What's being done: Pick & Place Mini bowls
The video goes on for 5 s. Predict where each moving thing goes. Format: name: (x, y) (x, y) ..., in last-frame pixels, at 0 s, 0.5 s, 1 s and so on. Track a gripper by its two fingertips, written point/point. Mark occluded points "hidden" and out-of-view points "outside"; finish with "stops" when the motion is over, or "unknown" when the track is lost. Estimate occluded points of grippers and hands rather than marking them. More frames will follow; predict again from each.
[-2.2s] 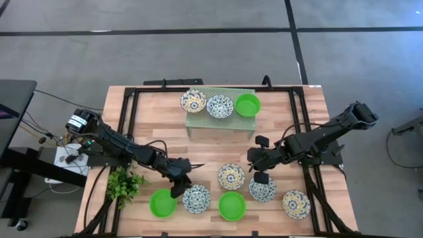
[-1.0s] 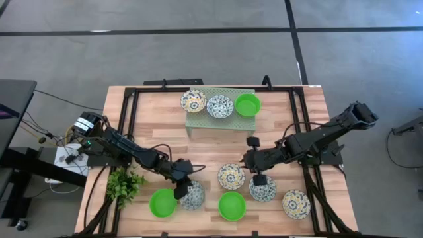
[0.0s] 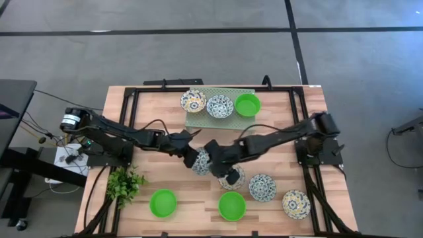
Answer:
blue patterned mini bowl: (202, 161) (203, 163) (203, 161) (208, 153) (213, 146) (218, 108) (221, 105) stops
robot's left gripper: (199, 153)/(199, 154) (197, 153)/(198, 154) (197, 151)/(198, 153) (196, 151)/(198, 154) (190, 147)/(191, 150) stops
robot's right gripper: (212, 172)/(207, 165) (211, 170)/(208, 166) (210, 168)/(209, 167) (220, 171)/(219, 170) (221, 163)/(221, 163) (221, 125)/(221, 125) (221, 117)/(221, 117) (222, 114)/(222, 113) (223, 116)/(222, 113) (222, 118)/(221, 115) (231, 122)/(230, 118)

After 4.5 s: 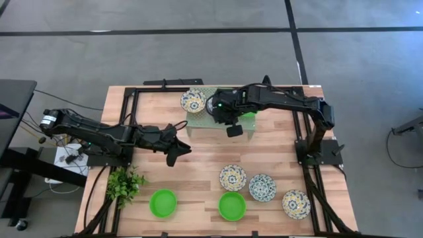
yellow patterned mini bowl: (233, 178) (233, 178) (233, 178) (233, 178) (233, 178) (233, 178) (233, 178) (233, 178) (232, 177) (229, 174) (223, 163)
robot's left gripper: (191, 148)/(191, 151) (191, 148)/(191, 151) (192, 155)/(191, 160) (202, 165)/(200, 170) (216, 172)/(214, 178) (220, 180)/(216, 185) (225, 176)/(221, 181) (223, 177)/(219, 182) (222, 178)/(218, 183) (221, 176)/(220, 178) (220, 177)/(219, 178)
robot's right gripper: (222, 118)/(221, 115) (231, 122)/(230, 118) (252, 151)/(251, 148) (252, 167)/(252, 164) (250, 160)/(250, 157) stops

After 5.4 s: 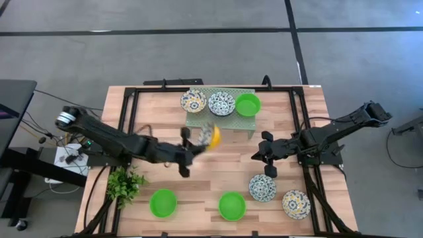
yellow patterned mini bowl: (209, 137) (190, 104) (187, 98) (188, 99) (190, 100) (189, 94) (189, 94) (191, 97) stops
robot's left gripper: (206, 149)/(206, 149) (187, 112)/(187, 113) (185, 114)/(185, 114) (184, 113)/(184, 113) (182, 109)/(182, 109) (181, 107)/(181, 107) (185, 103)/(185, 103) (180, 108)/(180, 108) (184, 111)/(183, 111) (187, 108)/(186, 110) (190, 106)/(188, 110)

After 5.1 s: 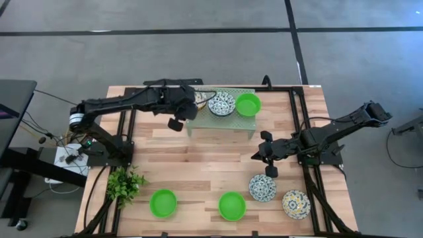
blue patterned mini bowl: (262, 188) (262, 188) (262, 188) (262, 188) (262, 187) (261, 184) (261, 184) (261, 184) (261, 184) (249, 152) (234, 111)
robot's left gripper: (192, 106)/(190, 111) (190, 118)/(191, 124) (186, 151)/(185, 156) (196, 164)/(195, 166) stops
robot's right gripper: (251, 159)/(251, 159) (249, 159)/(249, 159) (246, 161)/(245, 158) (253, 175)/(252, 170) (259, 182)/(259, 177) (260, 179)/(260, 177) (261, 175)/(261, 171) (260, 175)/(260, 169) (260, 175)/(260, 175) (243, 145)/(243, 145) (235, 91)/(235, 90)

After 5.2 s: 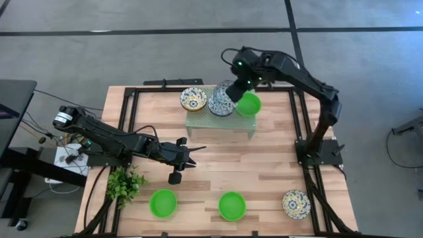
blue patterned mini bowl: (228, 95) (228, 104) (227, 102) stops
yellow patterned mini bowl: (296, 204) (296, 204) (296, 204) (296, 204) (296, 204) (296, 204) (296, 204) (296, 204) (296, 205) (296, 204) (274, 198)
robot's right gripper: (235, 89)/(235, 89) (235, 98)/(235, 98) (233, 95)/(234, 95) (232, 98)/(233, 96) (231, 97)/(233, 94) (239, 119)/(240, 114) (272, 159)/(273, 154) (289, 179)/(290, 175) (295, 191)/(296, 187) (292, 194)/(292, 190) (279, 190)/(279, 189)

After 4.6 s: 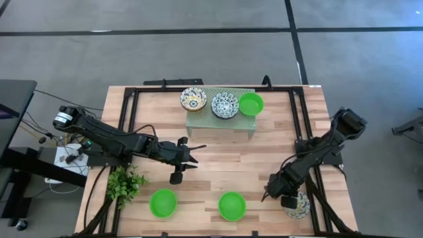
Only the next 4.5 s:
yellow patterned mini bowl: (296, 204) (268, 196) (245, 172) (243, 170) (242, 167) (239, 167) (236, 169) (233, 170) (232, 170) (228, 169)
robot's left gripper: (198, 163)/(197, 167) (202, 163)/(201, 167) (203, 165)/(201, 170) (215, 168)/(212, 176) (230, 168)/(226, 176) (230, 171)/(226, 178) (229, 171)/(225, 177) (226, 169)/(222, 175) (223, 174)/(223, 174) (222, 177)/(221, 178)
robot's right gripper: (292, 194)/(292, 191) (272, 185)/(273, 184) (251, 167)/(251, 167) (250, 160)/(250, 160) (248, 161)/(249, 160) (242, 160)/(244, 158) (234, 160)/(236, 158) (237, 161)/(238, 160) (238, 164)/(240, 162) (232, 164)/(233, 162)

